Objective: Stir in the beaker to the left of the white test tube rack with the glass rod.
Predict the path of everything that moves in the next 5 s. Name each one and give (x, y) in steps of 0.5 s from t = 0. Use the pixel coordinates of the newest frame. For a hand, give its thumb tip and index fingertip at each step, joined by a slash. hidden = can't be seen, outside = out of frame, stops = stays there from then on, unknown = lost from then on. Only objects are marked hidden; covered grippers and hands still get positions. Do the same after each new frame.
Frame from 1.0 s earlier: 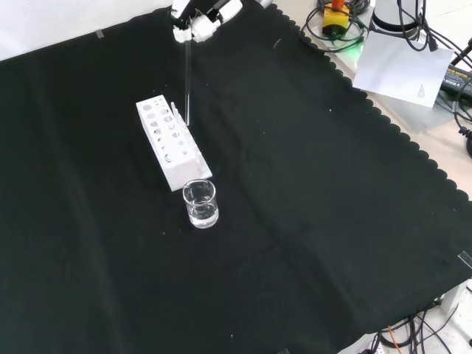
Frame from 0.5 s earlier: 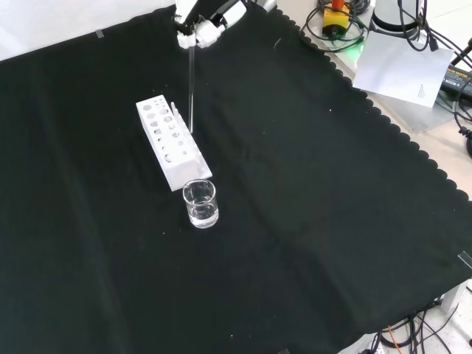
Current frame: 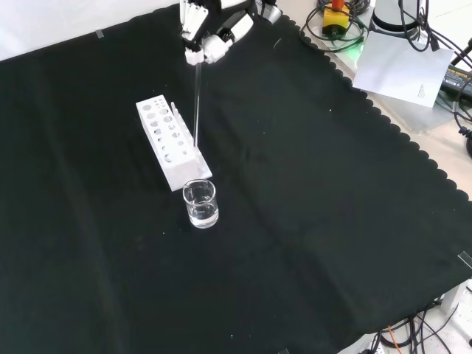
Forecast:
glass rod: (197, 100) (198, 129) (202, 146) (198, 167) (199, 180) (197, 187) (191, 179) (193, 171) (195, 170) (193, 174) (191, 177)
five-fingered robot hand: (206, 57)/(195, 60) (205, 87)/(193, 91) (210, 104)/(198, 109) (204, 128)/(192, 134) (203, 144)/(192, 150) (200, 153)/(189, 159) (194, 143)/(183, 149) (197, 135)/(186, 140) (199, 134)/(188, 140) (197, 138)/(186, 144) (195, 142)/(184, 147)

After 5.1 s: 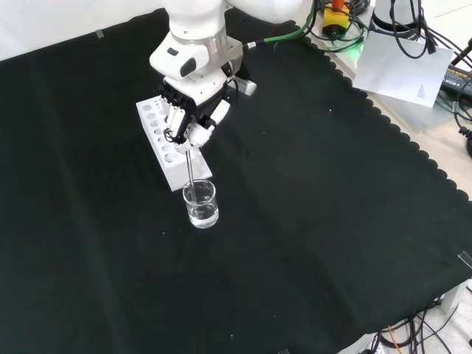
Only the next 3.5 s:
glass rod: (191, 178) (197, 176) (209, 181) (204, 178) (200, 174) (199, 174) (201, 178) (203, 182)
five-fingered robot hand: (195, 142)/(184, 148) (202, 140)/(191, 146) (215, 148)/(204, 153) (210, 143)/(199, 148) (206, 138)/(194, 144) (205, 137)/(193, 143) (207, 142)/(195, 147) (209, 146)/(198, 152)

